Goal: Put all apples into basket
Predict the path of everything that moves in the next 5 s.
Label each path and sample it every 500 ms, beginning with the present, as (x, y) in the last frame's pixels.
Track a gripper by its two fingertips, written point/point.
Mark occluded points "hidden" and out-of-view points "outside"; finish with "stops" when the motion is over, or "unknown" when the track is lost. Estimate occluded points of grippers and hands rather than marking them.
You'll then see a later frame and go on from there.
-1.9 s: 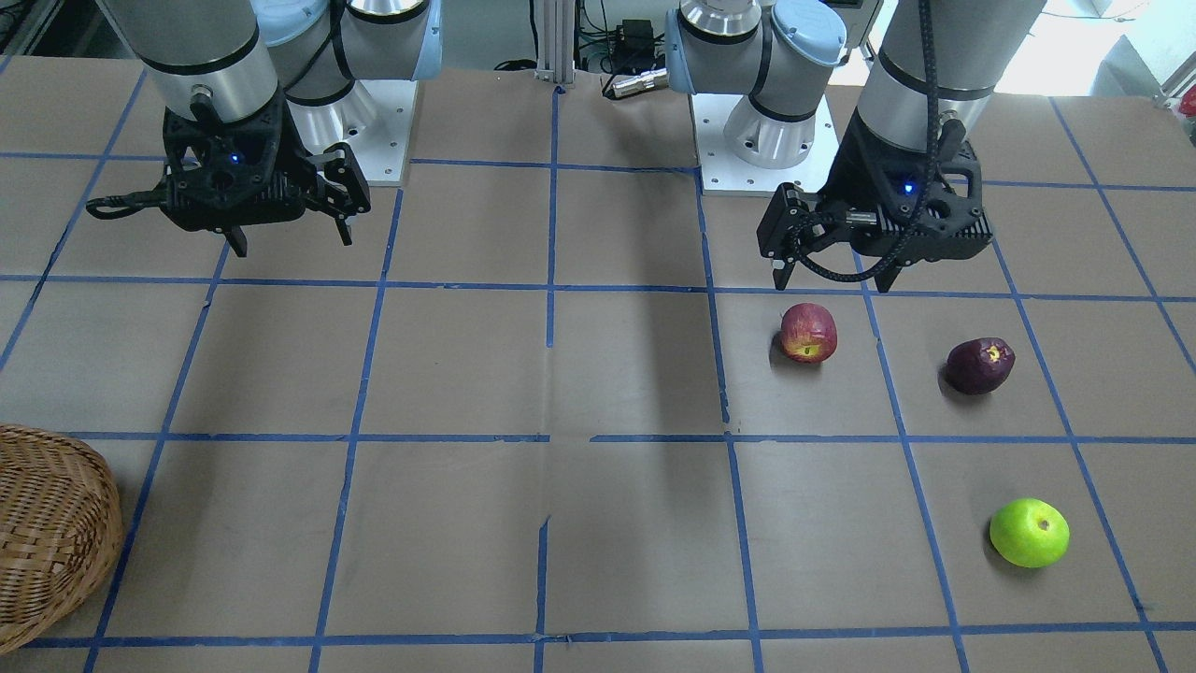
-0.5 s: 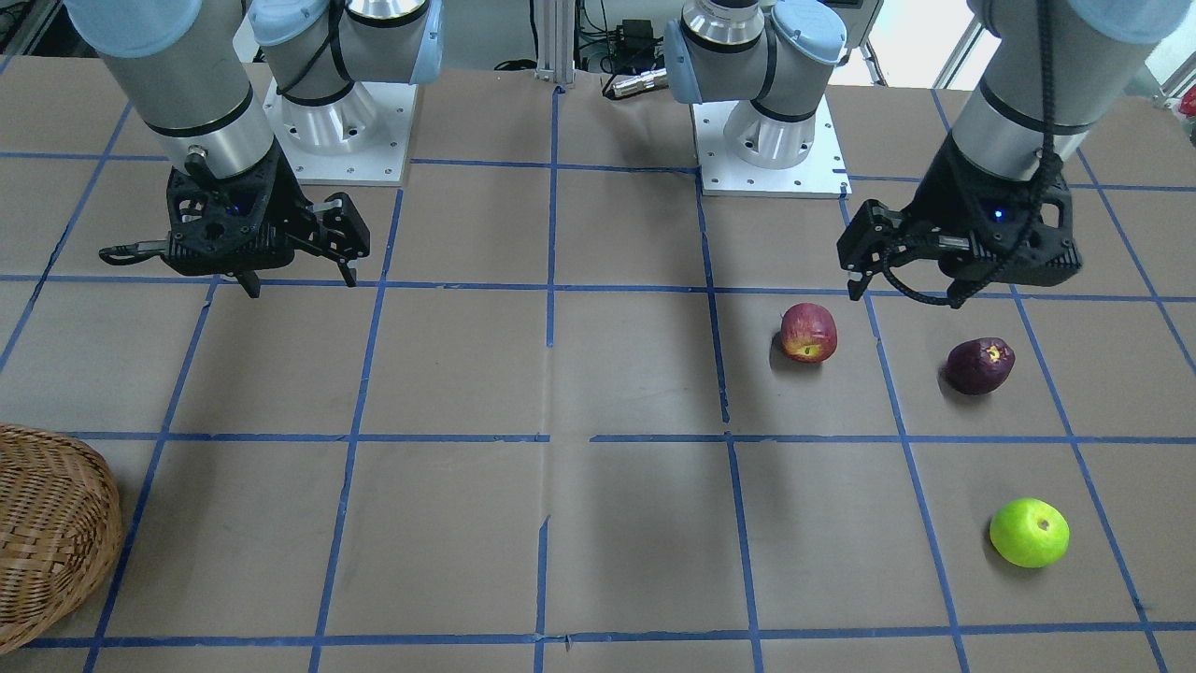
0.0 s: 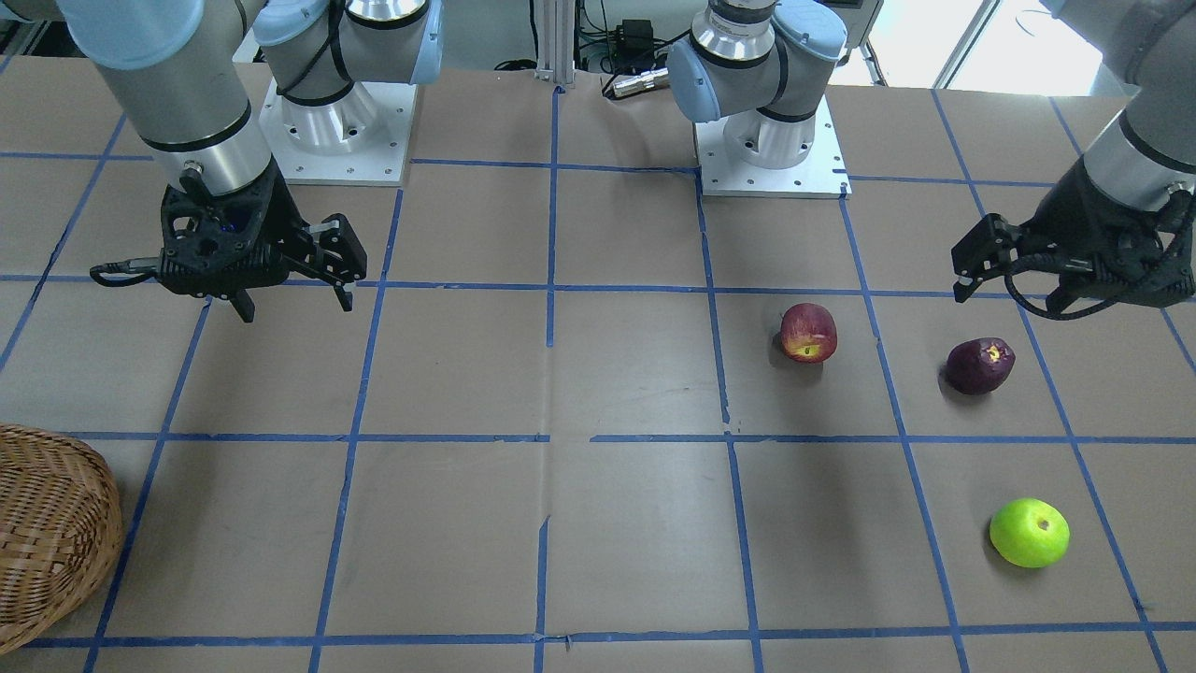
red apple: (807, 333) (807, 333) (807, 333) (807, 333) (807, 333) (793, 350) (777, 370) (744, 389) (644, 411) (548, 432) (548, 432)
robot's left gripper: (1041, 309)/(957, 297) (965, 306)/(894, 292) (872, 313)/(811, 299) (853, 325)/(792, 315) (840, 332)/(782, 322) (833, 340)/(786, 332) (825, 357)/(776, 354) (734, 395)/(680, 398) (605, 416)/(550, 423) (579, 417)/(518, 425) (593, 415)/(521, 424)
robot's right gripper: (347, 306)/(258, 316) (348, 318)/(259, 328) (350, 318)/(261, 328) (354, 314)/(266, 324) (353, 315)/(266, 325) (353, 316)/(266, 326) (355, 316)/(268, 327) (354, 320)/(267, 331) (354, 288)/(266, 298) (352, 257)/(264, 267) (351, 258)/(264, 268)

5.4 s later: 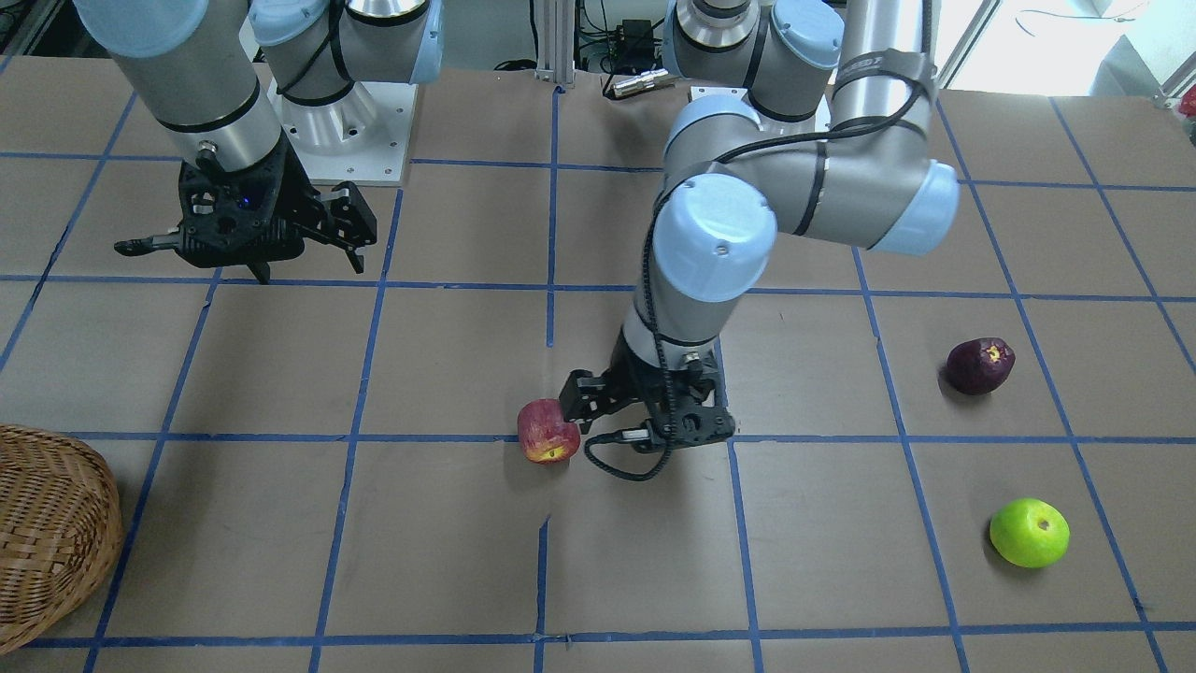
red apple: (548, 432) (548, 432) (548, 432) (547, 433) (546, 435) (514, 447) (348, 464) (90, 480) hidden hidden hidden
dark purple apple: (979, 365) (979, 365) (979, 365) (979, 365) (979, 365) (979, 365) (980, 365) (981, 366) (944, 384) (869, 405) (750, 417)
robot's left gripper: (696, 406)/(621, 417) (862, 383)/(785, 387) (994, 368)/(916, 364) (1049, 352)/(980, 338) (1024, 354)/(964, 342) (1012, 371)/(954, 359) (1005, 374)/(948, 362) (1001, 375)/(955, 366) (989, 381)/(938, 372) (888, 413)/(834, 416) (713, 452)/(659, 462)
robot's right gripper: (371, 288)/(288, 297) (476, 362)/(396, 376) (564, 394)/(493, 408) (579, 417)/(513, 431) (575, 427)/(514, 440) (534, 445)/(476, 454) (306, 458)/(235, 467) (73, 456)/outside outside outside outside

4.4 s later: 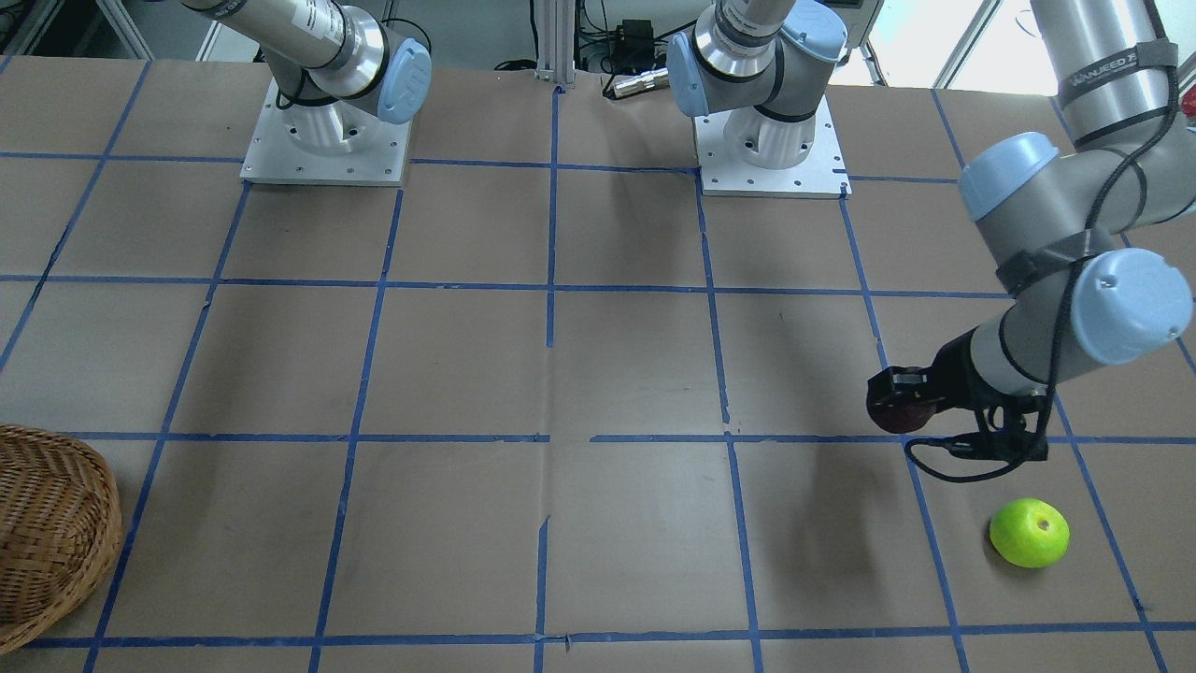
dark purple apple: (904, 402) (786, 413) (667, 424) (549, 436) (549, 436) (549, 436) (549, 436) (549, 436) (549, 436) (511, 436) (445, 437)
robot's left gripper: (929, 404)/(876, 402) (768, 445)/(714, 453) (625, 451)/(571, 460) (588, 437)/(534, 444) (584, 424)/(517, 437) (606, 414)/(536, 430) (742, 395)/(669, 411) (922, 418)/(847, 426) (1034, 487)/(958, 486) (1095, 522)/(1017, 516) (1086, 540)/(1014, 533)
robot's right gripper: outside outside outside (39, 464)/outside (119, 453)/(17, 476) (182, 452)/(85, 475) (331, 426)/(240, 443) (502, 406)/(419, 412) (577, 429)/(504, 432) (583, 431)/(515, 433) (574, 441)/(520, 442)

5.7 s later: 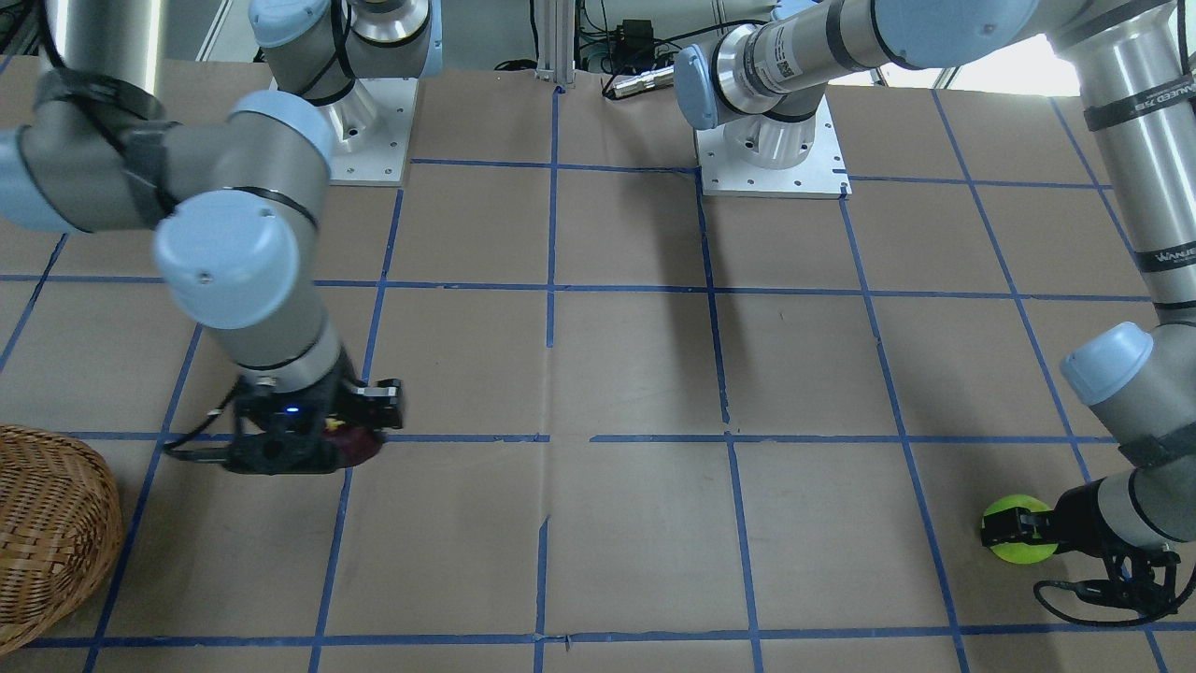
dark purple apple: (349, 437) (107, 440) hidden hidden hidden hidden hidden hidden hidden hidden hidden
green apple: (1020, 529) (1009, 513) (888, 487) (705, 456) (588, 435) (551, 428) stops
robot's left gripper: (1049, 544)/(986, 537) (1051, 529)/(991, 523) (945, 517)/(882, 518) (723, 455)/(660, 462) (601, 422)/(541, 429) (589, 429)/(531, 436) (597, 418)/(527, 428) (671, 347)/(595, 356) (765, 244)/(686, 250) (827, 250)/(742, 249) (839, 264)/(751, 263)
robot's right gripper: (387, 434)/(321, 435) (103, 427)/(26, 439) (14, 471)/outside outside outside outside (44, 461)/outside (213, 435)/(126, 453) (423, 414)/(343, 419) (564, 424)/(492, 420) (591, 430)/(523, 424)

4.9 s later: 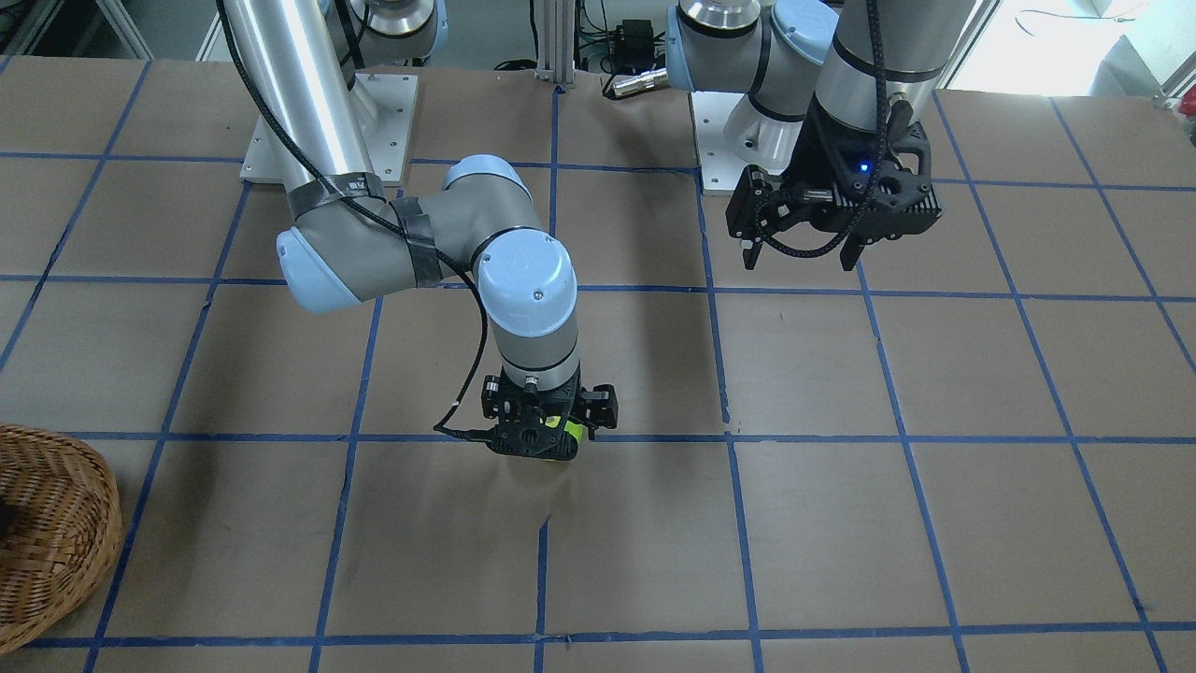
green apple: (551, 428) (548, 427) (534, 428) (411, 448) (268, 470) (100, 497) (30, 511) (38, 516) (45, 521) stops
robot's left gripper: (839, 266)/(751, 265) (840, 259)/(752, 259) (856, 262)/(768, 263) stops
robot's right gripper: (588, 430)/(519, 424) (589, 427)/(523, 421) (573, 432)/(515, 426) (508, 443)/(447, 437) (279, 465)/(206, 467) (103, 476)/(20, 493) (47, 503)/outside (36, 500)/outside (51, 475)/outside (288, 407)/(188, 424) (403, 305)/(310, 322)

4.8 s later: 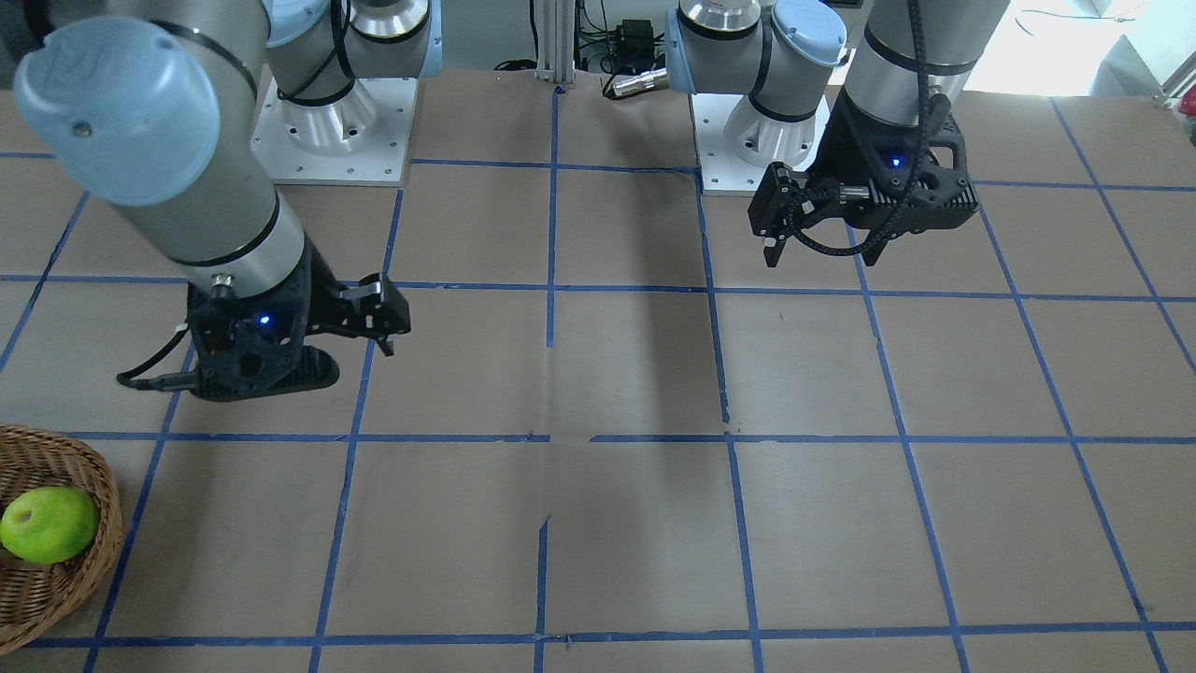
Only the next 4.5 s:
robot's right gripper: (382, 349)/(286, 364) (363, 299)/(268, 315) (348, 283)/(255, 289) (336, 274)/(241, 278) stops

